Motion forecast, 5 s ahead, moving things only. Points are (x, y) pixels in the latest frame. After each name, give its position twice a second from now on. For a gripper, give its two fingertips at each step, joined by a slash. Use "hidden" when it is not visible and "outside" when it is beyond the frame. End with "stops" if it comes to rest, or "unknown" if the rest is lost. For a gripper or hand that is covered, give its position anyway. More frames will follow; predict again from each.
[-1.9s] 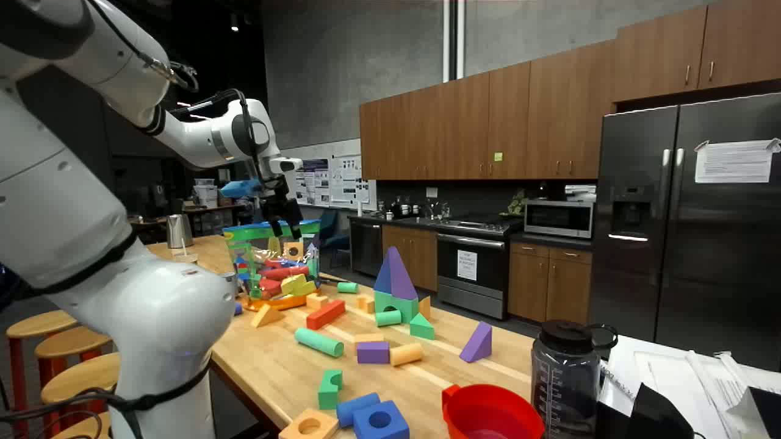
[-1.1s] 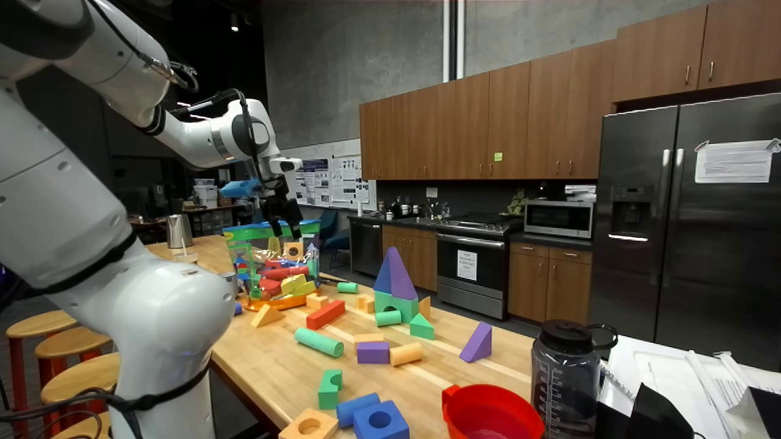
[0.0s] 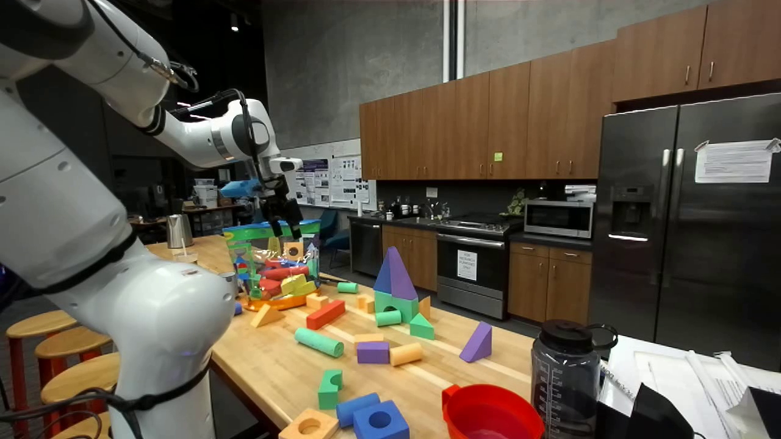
gripper: (299, 239)/(281, 237) (289, 241)/(270, 239) (274, 258)/(254, 261) (278, 283)/(259, 289) (287, 307)/(270, 312) (262, 331)/(243, 331) (251, 328)/(231, 325) (249, 319)/(231, 311) (268, 311)/(250, 303) (292, 310)/(274, 306) (275, 319)/(259, 316)

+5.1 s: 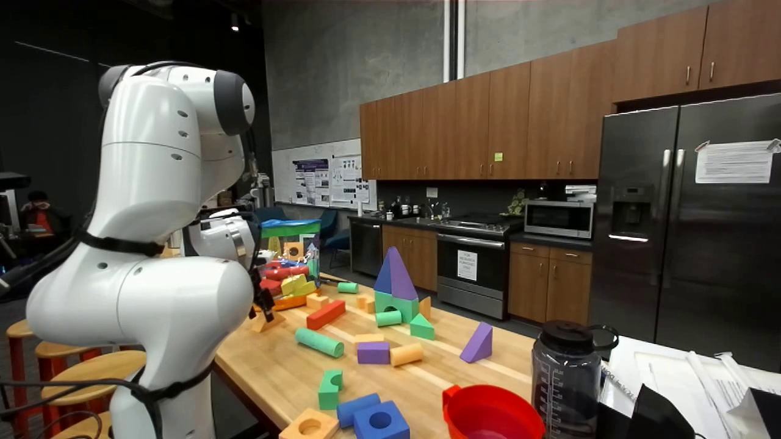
orange triangular foam block: (266, 320) (267, 320) (267, 321) (268, 320) (270, 323) (266, 307) (261, 271) (250, 243) (235, 227) (220, 223) (204, 220)
gripper: (272, 320)/(256, 317) (262, 320)/(246, 316) (273, 315)/(257, 312) (282, 316)/(270, 315) (280, 318)/(273, 317) (275, 309)/(268, 311) (271, 268)/(264, 269) (260, 235)/(252, 235) (242, 218)/(233, 216) (217, 203)/(207, 200) (211, 222)/(201, 220)

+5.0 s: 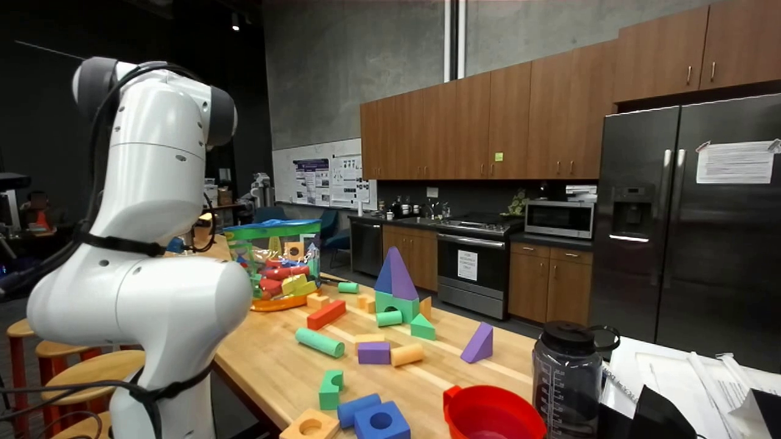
orange triangular foam block: (204, 220) hidden hidden hidden (245, 202) (253, 202) (267, 201) (271, 215) (274, 242) stops
gripper: (211, 222)/(201, 220) (200, 204)/(190, 202) (211, 195)/(203, 193) (234, 202)/(227, 200) (244, 203)/(238, 201) (255, 201)/(250, 198) (269, 201)/(267, 196) (271, 207)/(270, 200) (263, 213)/(261, 200) (236, 207)/(231, 194) (231, 202)/(225, 190)

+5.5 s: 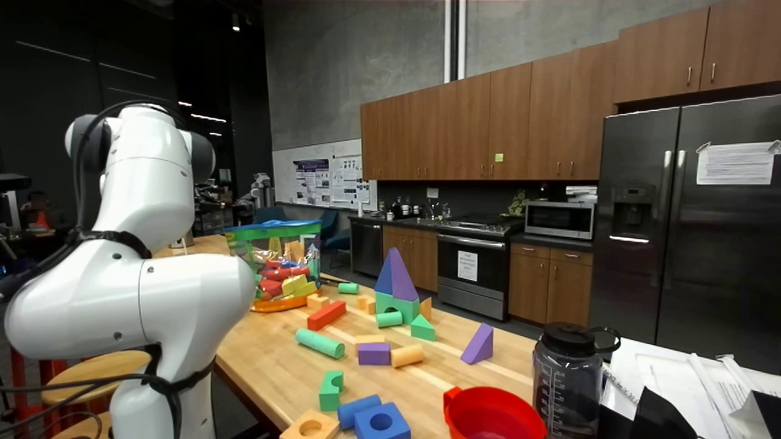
gripper: (233, 202)/(227, 190) (237, 204)/(230, 193) (259, 185)/(253, 173) (280, 178)/(278, 171) (281, 177)/(284, 176) (284, 195)/(289, 201) (282, 203)/(287, 210) (284, 201)/(289, 208) (298, 179)/(305, 180) (312, 181)/(320, 178) (324, 184)/(335, 178)

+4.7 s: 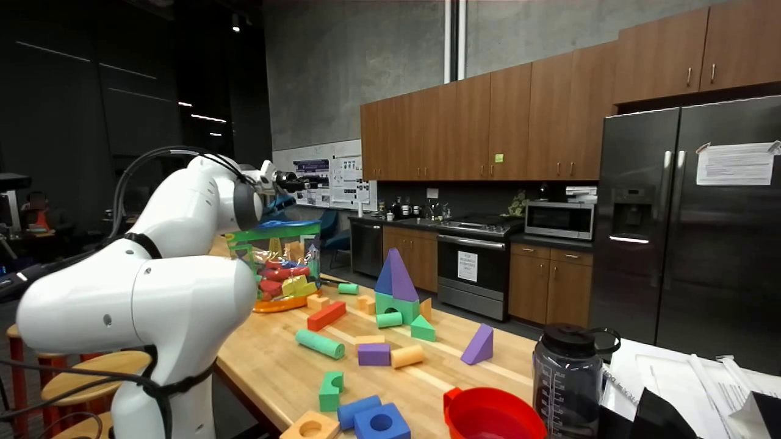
gripper: (318, 183)/(328, 178) (325, 190)/(338, 183) (326, 209)/(340, 203) (320, 216)/(334, 209) (327, 208)/(340, 200) (368, 187)/(383, 176) (378, 199)/(394, 189) (374, 212)/(391, 202) (376, 220)/(393, 210) (379, 235)/(396, 225) (380, 232)/(398, 224)

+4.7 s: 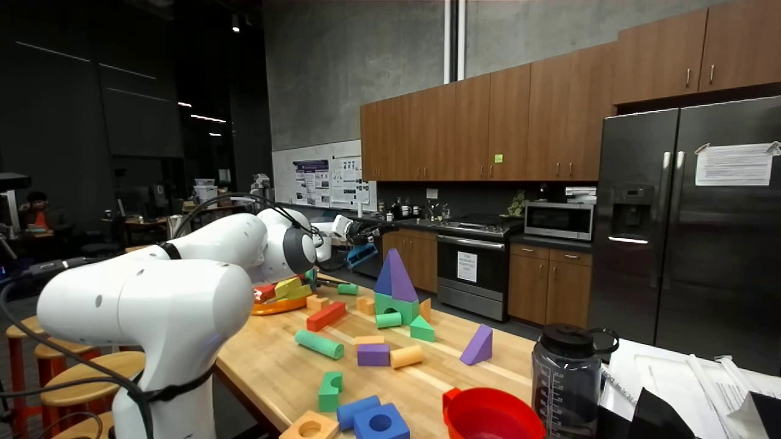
gripper: (380, 235)/(397, 225) (381, 226)/(398, 221) (384, 227)/(400, 224) (384, 237)/(400, 232) (330, 225)/(353, 217) (308, 226)/(333, 217) (314, 229)/(338, 220) (339, 233)/(358, 218) (349, 235)/(366, 217) (361, 230)/(377, 209) (362, 232)/(379, 211)

